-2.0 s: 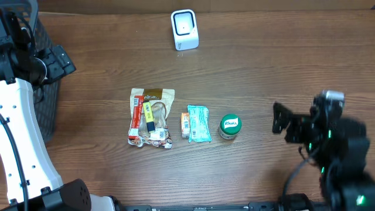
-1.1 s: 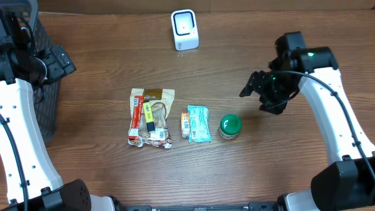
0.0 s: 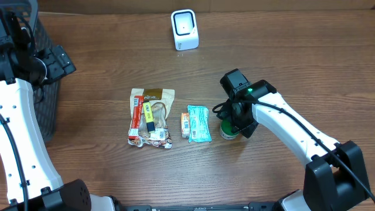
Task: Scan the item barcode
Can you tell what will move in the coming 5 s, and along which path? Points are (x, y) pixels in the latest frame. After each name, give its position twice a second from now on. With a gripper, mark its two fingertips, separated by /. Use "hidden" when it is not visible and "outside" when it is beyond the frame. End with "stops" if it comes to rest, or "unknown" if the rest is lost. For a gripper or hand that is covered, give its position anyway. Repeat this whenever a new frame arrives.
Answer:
small jar with green lid: (230, 127) (229, 123) (232, 118) (235, 114) stops
robot's right gripper: (225, 119)/(242, 131) (224, 117)/(240, 121) (229, 110)/(245, 109) (225, 113)/(246, 107) (222, 110)/(250, 109) (220, 110)/(247, 114) (224, 112)/(246, 114) (225, 116)/(247, 115) (221, 110)/(245, 108) (225, 114)/(245, 112) (227, 121)/(251, 119)

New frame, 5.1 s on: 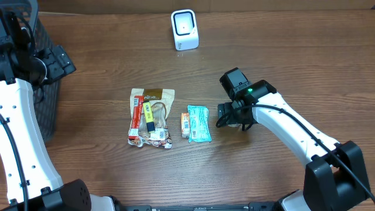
small jar with green lid: (236, 115) (236, 115) (236, 114) (236, 114) (236, 114) (236, 114) (236, 115) (237, 116) (238, 113) (238, 94) (237, 90)
robot's right gripper: (224, 120)/(252, 117) (220, 113)/(248, 109) (227, 110)/(254, 109) (226, 118)/(251, 116) (222, 112)/(249, 111) (224, 113)/(247, 112) (225, 114)/(247, 113) (227, 117)/(245, 116) (230, 116)/(247, 116) (229, 98)/(248, 97) (226, 92)/(245, 90)

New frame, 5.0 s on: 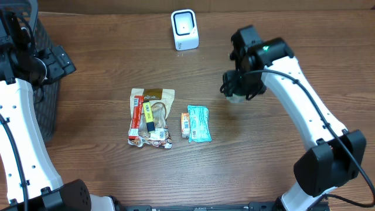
small jar with green lid: (237, 90) hidden (195, 7) hidden hidden hidden (187, 11) (187, 12) hidden (234, 12) (272, 87)
robot's right gripper: (226, 92)/(245, 90) (206, 40)/(224, 37) (186, 10)/(203, 8) outside outside (179, 12)/(193, 13) (179, 10)/(192, 12) (180, 11)/(193, 13) outside (228, 27)/(249, 29) (263, 94)/(282, 99)

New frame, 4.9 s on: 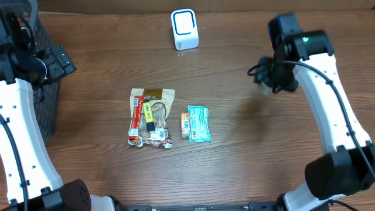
small jar with green lid: (270, 81) (278, 110) (278, 116) (277, 117) (278, 118) (280, 119) (282, 119) hidden hidden hidden (282, 120)
robot's right gripper: (260, 84)/(280, 89) (269, 113)/(286, 120) (269, 112)/(288, 120) (267, 112)/(289, 121) (270, 115)/(286, 122) (272, 113)/(294, 127) (267, 81)/(284, 90) (224, 104)/(236, 105) (204, 116)/(212, 115) (203, 118)/(211, 117) (205, 122)/(210, 121)

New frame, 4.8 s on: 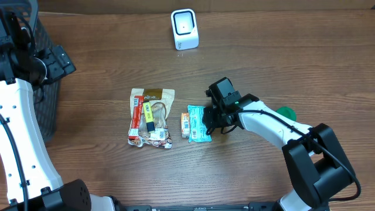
teal wipes packet: (199, 124) (213, 120) (226, 114) stops
robot's right gripper: (204, 121)/(211, 120) (222, 117)/(222, 117) (229, 114)/(236, 115) (229, 122)/(241, 124) (214, 129)/(225, 131) (203, 129)/(214, 130) (233, 107)/(247, 110) (235, 107)/(249, 109) (232, 112)/(245, 114) (233, 116)/(240, 117) (234, 117)/(236, 117)

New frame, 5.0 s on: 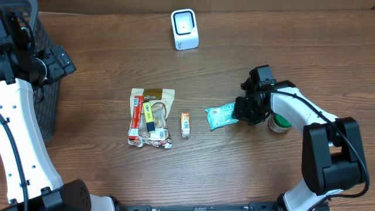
teal wipes packet: (224, 115) (223, 115) (218, 103) (210, 104) (207, 103) (203, 95) (196, 60) (189, 25) (185, 4) hidden (191, 2)
robot's right gripper: (234, 117)/(236, 117) (234, 114)/(234, 114) (230, 103)/(230, 103) (223, 104)/(223, 104) (217, 108)/(217, 108) (219, 98)/(219, 98) (235, 19)/(235, 19) (203, 7)/(204, 6) outside (199, 1)/(199, 1) (201, 10)/(201, 10)

